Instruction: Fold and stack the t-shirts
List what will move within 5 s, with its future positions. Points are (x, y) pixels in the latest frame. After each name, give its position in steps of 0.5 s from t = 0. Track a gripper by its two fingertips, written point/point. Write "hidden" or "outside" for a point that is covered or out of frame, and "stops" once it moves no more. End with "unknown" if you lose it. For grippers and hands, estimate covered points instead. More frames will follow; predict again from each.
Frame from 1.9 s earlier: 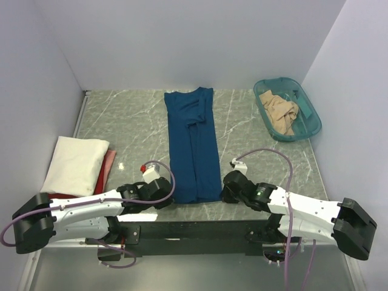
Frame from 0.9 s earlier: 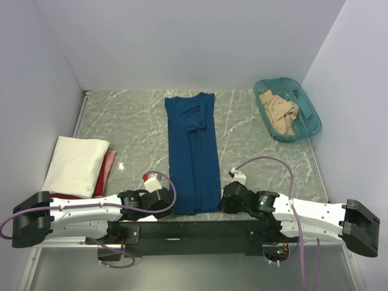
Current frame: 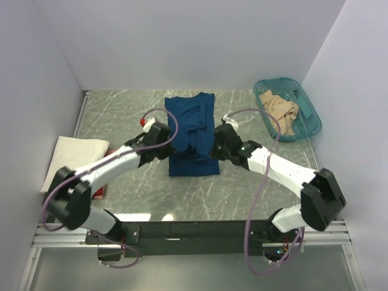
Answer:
robot's left gripper: (174, 151)/(174, 151) (174, 134)/(174, 134) (166, 132)/(173, 128) (176, 135)/(176, 135) (181, 135)/(181, 135) (178, 127)/(178, 127) (174, 125)/(175, 125) (175, 151)/(175, 151) (175, 151)/(175, 151) (178, 140)/(178, 140) (175, 157)/(177, 156)
robot's right gripper: (211, 153)/(211, 153) (211, 132)/(211, 132) (211, 129)/(215, 130) (207, 134)/(212, 135) (198, 136)/(202, 137) (207, 123)/(211, 124) (211, 123)/(214, 124) (206, 131)/(209, 131) (212, 129)/(216, 130) (205, 141)/(211, 142) (208, 153)/(214, 155)

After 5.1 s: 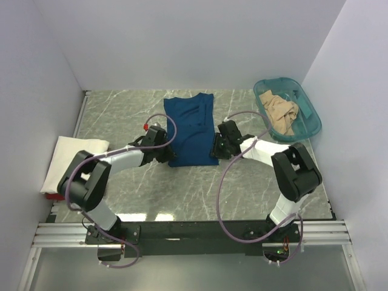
blue printed t-shirt: (191, 131) (191, 131) (191, 131) (191, 132) (192, 139) (195, 158) (196, 164) stops
robot's left gripper: (173, 157)/(177, 156) (171, 162)/(173, 160) (168, 165)/(172, 163) (168, 165)/(173, 162) (171, 168)/(171, 168) (170, 194)/(170, 194) (165, 189)/(170, 187) (175, 178)/(175, 178) (172, 175)/(172, 175) (173, 170)/(173, 170) (172, 166)/(172, 166)
robot's right gripper: (210, 155)/(216, 157) (213, 157)/(219, 158) (215, 158)/(221, 160) (213, 158)/(218, 159) (215, 165)/(215, 165) (218, 195)/(218, 195) (211, 173)/(219, 174) (193, 119)/(200, 119) (177, 119)/(183, 119) (172, 123)/(178, 122) (173, 126)/(179, 125)

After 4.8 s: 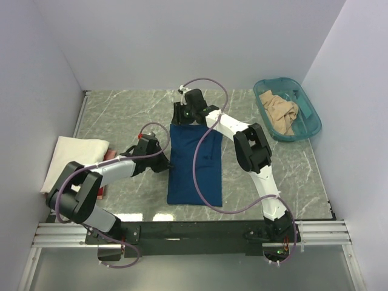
robot's left gripper: (173, 165)/(173, 165) (171, 167)/(171, 167) (171, 167)/(171, 167) (171, 166)/(171, 166) (172, 157)/(173, 156) (185, 159)/(187, 159) (195, 171)/(197, 171) (195, 173)/(197, 172) (195, 174)/(196, 174) stops
robot's right gripper: (172, 123)/(178, 122) (176, 129)/(178, 128) (182, 121)/(182, 121) (184, 123)/(184, 123) (188, 121)/(193, 120) (212, 111)/(216, 112) (212, 123)/(216, 124) (213, 127)/(217, 127) (213, 127)/(215, 127) (215, 126)/(215, 126) (211, 121)/(211, 121)

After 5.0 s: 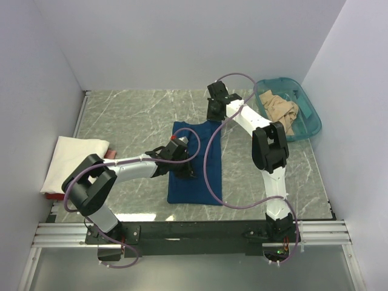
robot's left gripper: (195, 176)/(196, 176) (195, 177)/(196, 177) (193, 177)/(195, 177) (180, 160)/(183, 158) (169, 182)/(170, 181) (174, 191)/(174, 191) (172, 194)/(172, 194) stops
robot's right gripper: (211, 121)/(211, 121) (206, 126)/(206, 126) (203, 125)/(205, 125) (208, 107)/(215, 109) (213, 161)/(219, 163) (182, 157)/(188, 156) (169, 156)/(175, 154) (169, 156)/(173, 155) (172, 158)/(172, 158) (173, 156)/(173, 156) (173, 153)/(173, 153)

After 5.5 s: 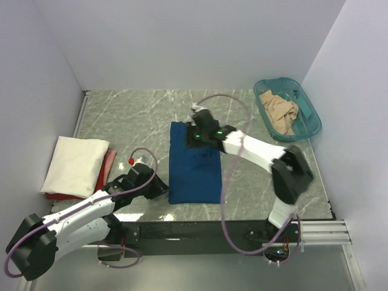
blue printed t-shirt: (195, 162) (195, 162) (195, 162) (195, 162) (195, 163) (194, 166) (194, 170) (194, 162) (194, 154) (193, 146) (191, 137)
robot's left gripper: (166, 190)/(169, 188) (164, 193)/(170, 190) (166, 197)/(171, 194) (169, 201)/(174, 198) (172, 200)/(173, 200) (172, 203)/(172, 203) (174, 209)/(174, 209) (173, 185)/(173, 185) (170, 153)/(170, 153) (166, 129)/(166, 129) (165, 121)/(165, 121)
robot's right gripper: (184, 145)/(191, 144) (217, 188)/(223, 190) (219, 197)/(225, 199) (218, 197)/(223, 200) (219, 200)/(221, 200) (220, 201)/(220, 201) (223, 204)/(223, 204) (226, 187)/(226, 187) (223, 149)/(223, 149) (214, 121)/(214, 121) (208, 116)/(208, 116)

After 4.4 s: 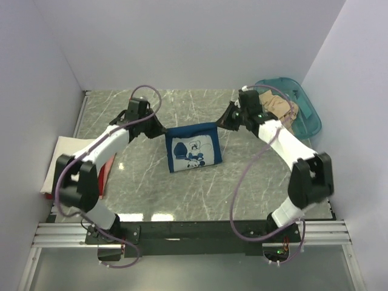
blue printed t-shirt: (193, 147) (191, 139) (190, 134) (191, 133) (192, 135) (195, 140) (194, 142) (194, 143) (195, 143) (178, 139) (145, 133)
robot's left gripper: (167, 131)/(167, 131) (164, 123)/(164, 123) (161, 119)/(165, 114) (168, 127)/(170, 126) (179, 150)/(179, 150) (186, 159)/(186, 159) (164, 146)/(171, 141) (167, 151)/(175, 145) (177, 148)/(178, 147) (163, 139)/(163, 139) (123, 132)/(123, 132)
robot's right gripper: (216, 124)/(216, 124) (207, 115)/(207, 115) (212, 109)/(217, 113) (209, 117)/(216, 120) (212, 142)/(216, 142) (216, 146)/(217, 146) (217, 147)/(217, 147) (216, 147)/(216, 147) (216, 148)/(216, 148) (214, 145)/(225, 147) (214, 144)/(224, 146)

